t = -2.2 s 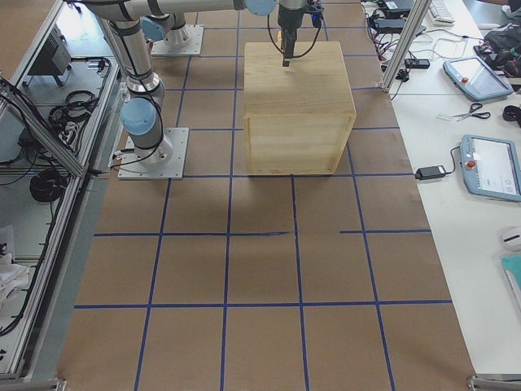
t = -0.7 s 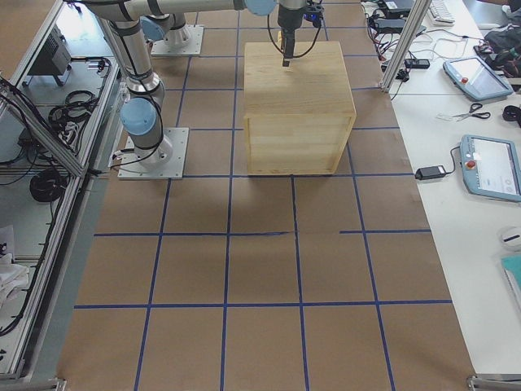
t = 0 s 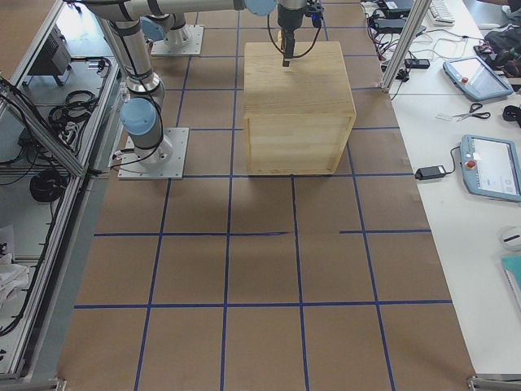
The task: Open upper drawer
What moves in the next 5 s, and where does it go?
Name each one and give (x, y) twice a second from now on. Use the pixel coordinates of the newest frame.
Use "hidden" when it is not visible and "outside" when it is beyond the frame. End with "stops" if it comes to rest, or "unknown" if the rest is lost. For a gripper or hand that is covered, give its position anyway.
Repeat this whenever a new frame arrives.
wooden drawer: hidden hidden (291, 52) (291, 49) (291, 44) (291, 41) stops

